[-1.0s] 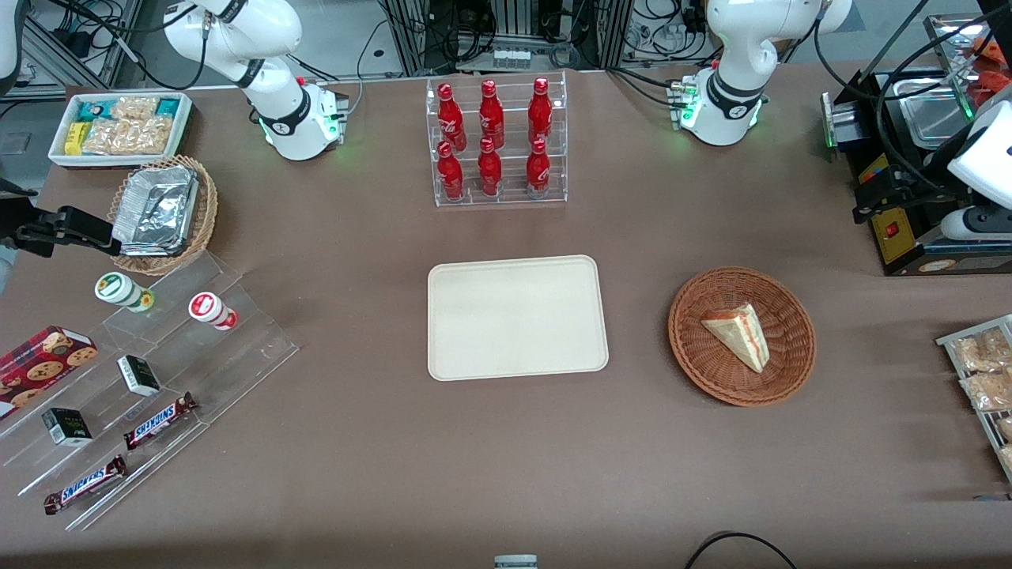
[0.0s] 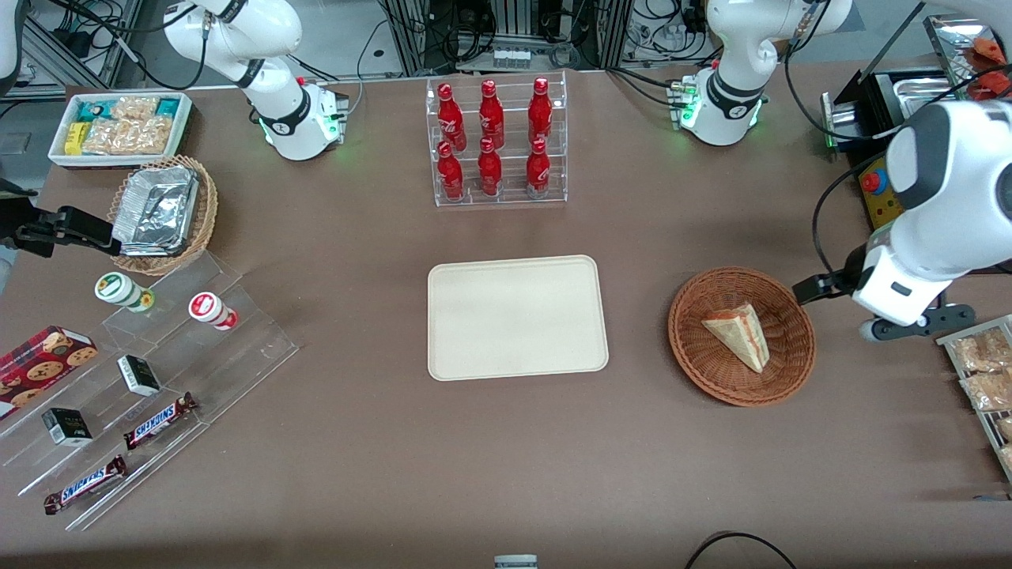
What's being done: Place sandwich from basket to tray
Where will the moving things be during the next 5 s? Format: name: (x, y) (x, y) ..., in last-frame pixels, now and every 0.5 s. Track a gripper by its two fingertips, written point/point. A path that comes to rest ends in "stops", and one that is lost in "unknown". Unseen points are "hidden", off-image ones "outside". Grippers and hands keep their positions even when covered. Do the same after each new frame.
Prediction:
triangular sandwich: (738, 335) (738, 335) (738, 335) (738, 335) (739, 336) (749, 339) (760, 330) (665, 325) (572, 321) (531, 327) (525, 327)
gripper: (801, 299)/(855, 287) (751, 332)/(788, 306) (738, 326)/(771, 301) (730, 329)/(761, 305) (721, 333)/(748, 311) (739, 335)/(749, 326) (769, 314)/(777, 308) (661, 293)/(671, 290) (563, 290)/(572, 289) (525, 300)/(533, 300) (520, 302)/(528, 302)

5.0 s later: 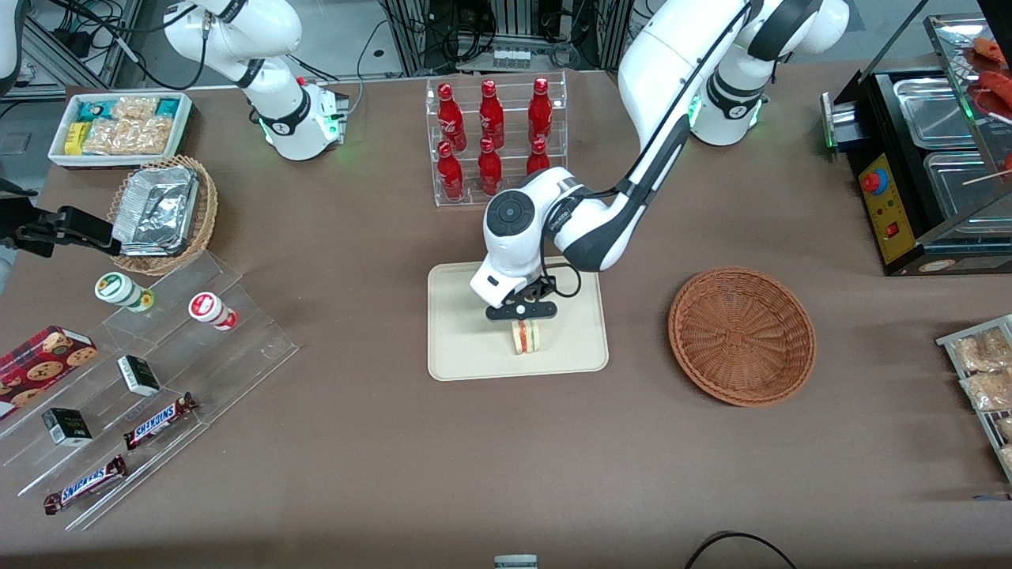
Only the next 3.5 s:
gripper: (520, 302)/(528, 302) (513, 301)/(530, 300) (493, 299)/(536, 295) (547, 284)/(598, 272) (696, 259)/(756, 245) (803, 236)/(869, 228) (827, 244)/(891, 240) (849, 215)/(916, 212)

